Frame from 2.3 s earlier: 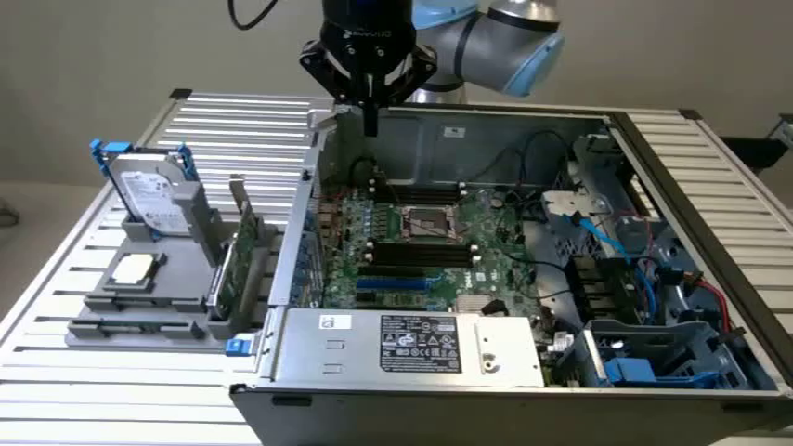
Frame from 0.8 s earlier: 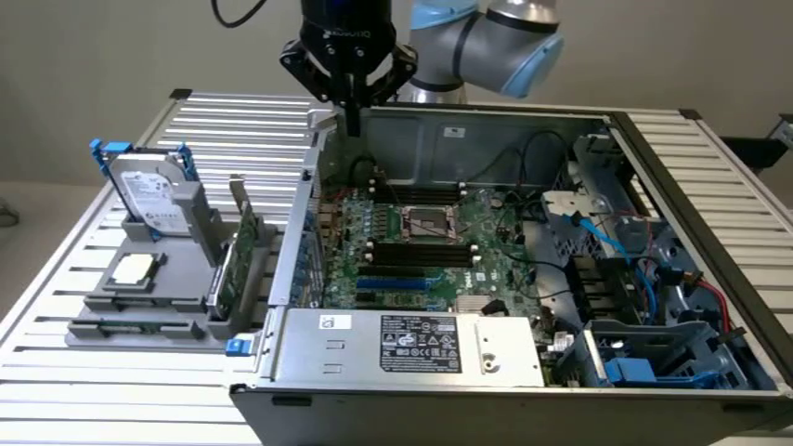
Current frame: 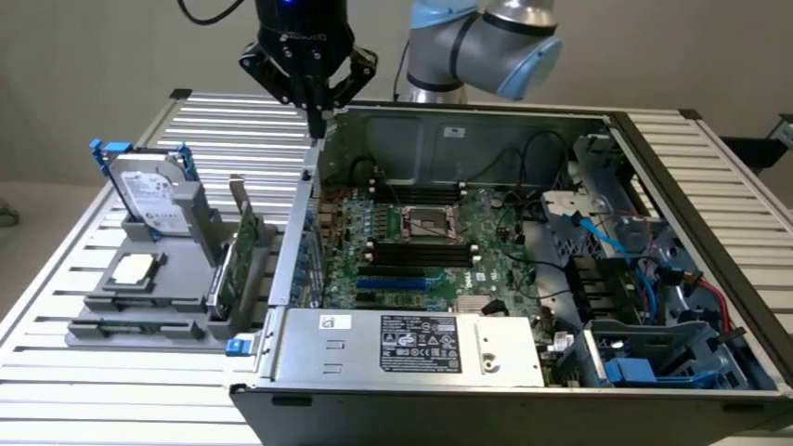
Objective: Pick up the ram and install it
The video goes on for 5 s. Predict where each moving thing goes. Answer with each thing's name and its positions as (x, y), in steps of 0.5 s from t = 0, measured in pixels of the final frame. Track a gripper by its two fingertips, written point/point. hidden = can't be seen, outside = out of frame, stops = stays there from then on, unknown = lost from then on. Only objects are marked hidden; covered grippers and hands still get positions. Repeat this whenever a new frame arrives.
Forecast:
gripper: (321, 132)/(321, 132) (300, 133)/(300, 133) (279, 135)/(278, 135) (258, 138)/(257, 138) (239, 143)/(238, 143) (222, 151)/(221, 151) (204, 159)/(203, 159) (186, 167)/(185, 167) (163, 172)/(162, 172) (138, 178)/(138, 178) (126, 186)/(125, 186)

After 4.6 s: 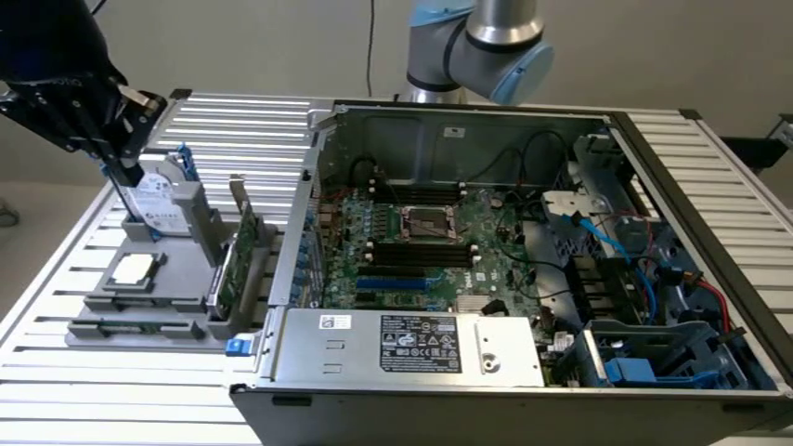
gripper: (135, 179)/(135, 179) (123, 188)/(122, 187) (111, 195)/(110, 195) (101, 205)/(100, 205) (100, 206)/(99, 206) (100, 206)/(99, 206) (100, 206)/(99, 206) (94, 207)/(93, 207) (91, 208)/(90, 208) stops

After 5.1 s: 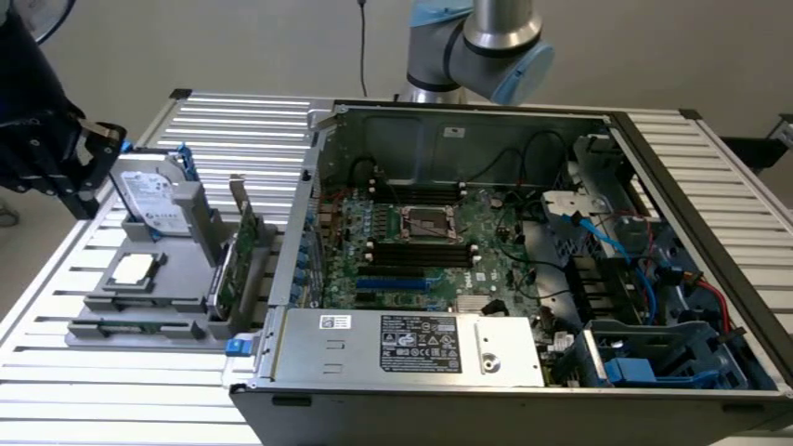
gripper: (89, 213)/(88, 213) (85, 213)/(84, 213) (84, 214)/(83, 214) (83, 216)/(82, 216) (83, 219)/(82, 219) (82, 221)/(82, 222) (83, 225)/(82, 225) (84, 227)/(84, 228) (89, 230)/(88, 230) (94, 231)/(93, 232) (97, 233)/(96, 233)

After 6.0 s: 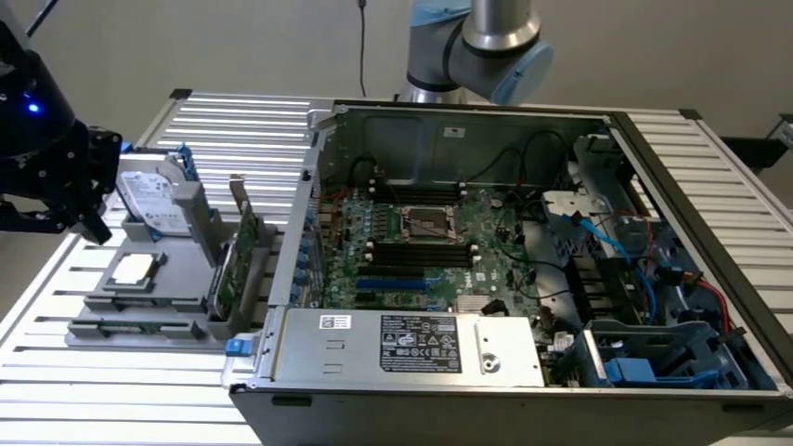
gripper: (99, 239)/(98, 239) (100, 242)/(100, 242) (102, 244)/(101, 245) (103, 247)/(103, 248) (105, 250)/(105, 251) (105, 252)/(105, 252) (108, 247)/(103, 258) (109, 252)/(99, 273) (106, 269)/(96, 292) (108, 279)/(98, 301) (112, 284)/(103, 306)

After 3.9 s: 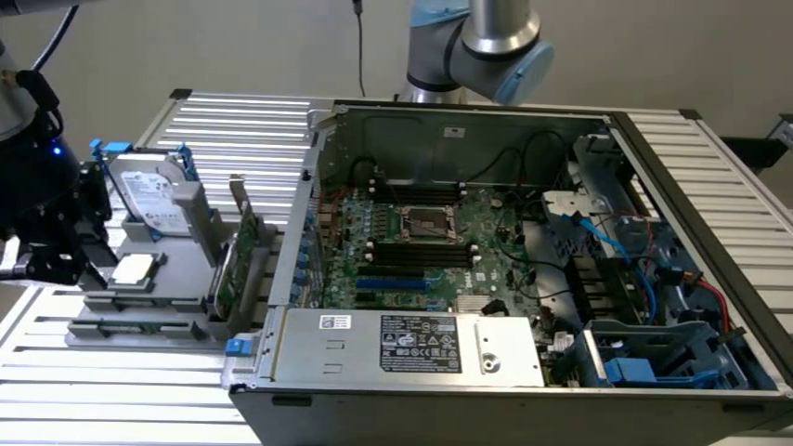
gripper: (106, 267)/(96, 289) (108, 277)/(98, 300) (111, 283)/(102, 305) (115, 288)/(106, 310) (119, 293)/(110, 315) (122, 298)/(114, 320) (126, 302)/(118, 324) (129, 306)/(121, 328) (134, 308)/(126, 330) stops

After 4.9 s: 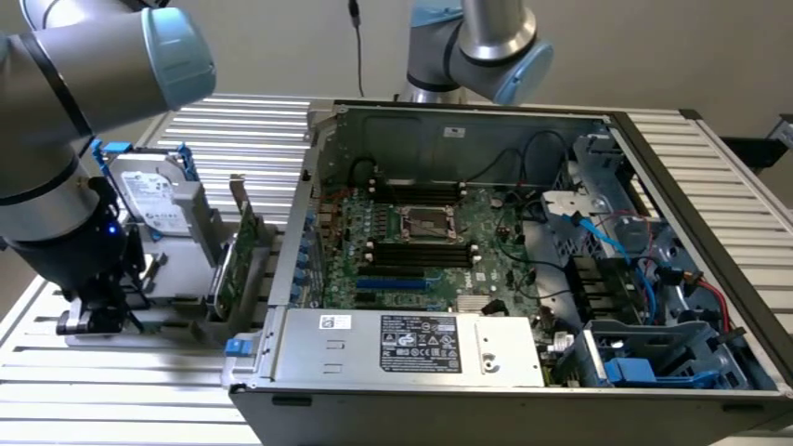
green RAM stick: (134, 327) (134, 327) (134, 327) (134, 327) (134, 327) (134, 327) (134, 327) (134, 327) (134, 327) (131, 324) (123, 315)
gripper: (139, 311)/(132, 332) (137, 315)/(130, 336) (139, 319)/(132, 339) (141, 320)/(134, 341) (142, 320)/(134, 341) (143, 320)/(135, 341) (141, 326)/(137, 336) (140, 329)/(138, 332) (140, 329)/(138, 332) (139, 328)/(138, 332) (133, 320)/(131, 324)

